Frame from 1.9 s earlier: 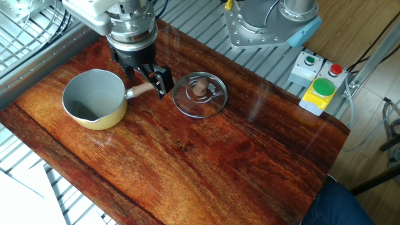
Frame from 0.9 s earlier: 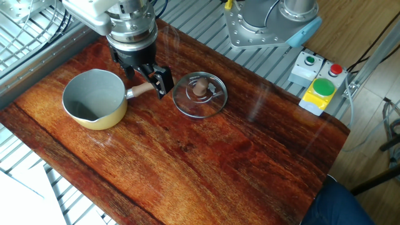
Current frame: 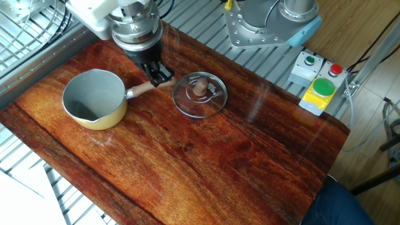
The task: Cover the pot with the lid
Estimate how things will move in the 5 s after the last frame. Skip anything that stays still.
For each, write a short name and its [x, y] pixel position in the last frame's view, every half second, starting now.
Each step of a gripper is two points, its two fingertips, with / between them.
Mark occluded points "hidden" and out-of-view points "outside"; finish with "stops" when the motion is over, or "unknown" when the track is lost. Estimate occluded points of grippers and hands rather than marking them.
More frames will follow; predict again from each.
gripper: [157, 80]/[156, 80] [160, 78]/[159, 78] [163, 81]/[163, 80] [164, 80]/[163, 80] [164, 82]/[164, 82] [162, 86]/[161, 85] [170, 87]/[169, 87] [183, 93]/[183, 93] [189, 98]/[189, 98] [189, 97]/[188, 97] [196, 93]/[193, 91]

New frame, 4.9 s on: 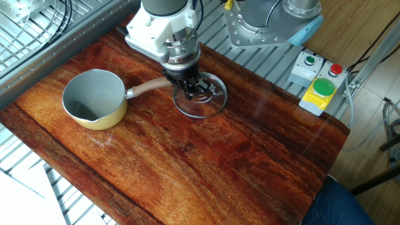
glass lid with wooden knob: [200, 94] [200, 94] [200, 94] [200, 94] [200, 94] [199, 94] [199, 94] [201, 94] [204, 95] [206, 95] [208, 95]
gripper: [191, 95]/[191, 95] [207, 87]/[193, 80] [207, 87]/[193, 81] [207, 88]/[193, 82] [208, 89]/[193, 83] [208, 89]/[193, 84] [207, 90]/[195, 85] [202, 87]/[201, 87] [203, 86]/[203, 86] stops

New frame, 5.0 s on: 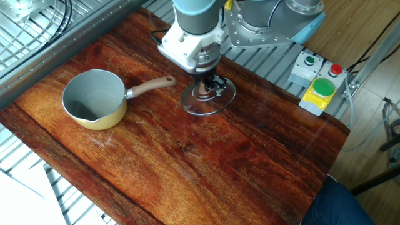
glass lid with wooden knob: [208, 95] [208, 96] [203, 98] [201, 99] [201, 99] [201, 99] [201, 99] [201, 99] [200, 100] [201, 99] [203, 97]
gripper: [204, 84]/[204, 84] [204, 85]/[203, 85] [205, 93]/[204, 92] [214, 98]/[202, 92] [210, 94]/[193, 93] [213, 94]/[198, 97] [212, 87]/[195, 94] [212, 85]/[195, 93] [205, 90]/[198, 93] [198, 90]/[198, 90] [199, 87]/[198, 87]

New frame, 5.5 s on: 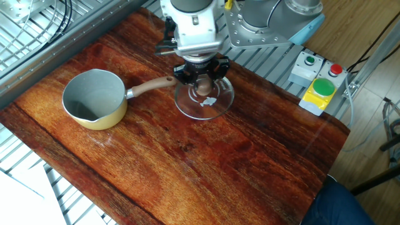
glass lid with wooden knob: [204, 95] [210, 92] [214, 85] [215, 77] [213, 68] [209, 58] [202, 51] [194, 49] [187, 47] [183, 47] [188, 52]
gripper: [205, 85]/[205, 85] [212, 82]/[211, 82] [215, 75]/[214, 75] [215, 67]/[215, 67] [213, 59]/[212, 59] [210, 47]/[209, 47] [202, 40]/[201, 40] [194, 37]/[194, 37] [190, 35]/[189, 35] [184, 36]/[184, 36] [191, 41]/[191, 41]

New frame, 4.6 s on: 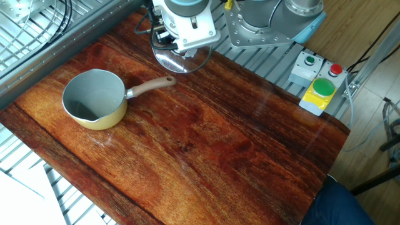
glass lid with wooden knob: [182, 47] [190, 54] [192, 57] [191, 59] [173, 54] [155, 48] [133, 50] [118, 61] [123, 66] [134, 66] [135, 66]
gripper: [184, 36]/[184, 37] [192, 42]/[192, 42] [194, 47]/[193, 47] [193, 49]/[193, 49] [188, 47]/[188, 47] [165, 40]/[165, 40] [137, 37]/[136, 37] [120, 48]/[119, 48] [121, 55]/[121, 56] [133, 56]/[132, 57] [134, 56]/[134, 56]

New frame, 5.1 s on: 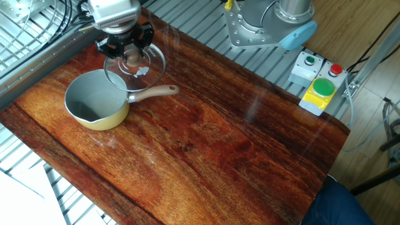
glass lid with wooden knob: [135, 66] [133, 69] [131, 68] [124, 70] [118, 76] [114, 81] [120, 80] [124, 80] [119, 80] [107, 84] [100, 88]
gripper: [134, 56]/[134, 56] [133, 60]/[133, 60] [132, 57]/[131, 58] [123, 58]/[123, 58] [113, 67]/[113, 67] [113, 70]/[113, 70] [119, 69]/[119, 69] [123, 70]/[122, 70] [117, 69]/[117, 70] [103, 74]/[103, 74] [97, 77]/[96, 77]

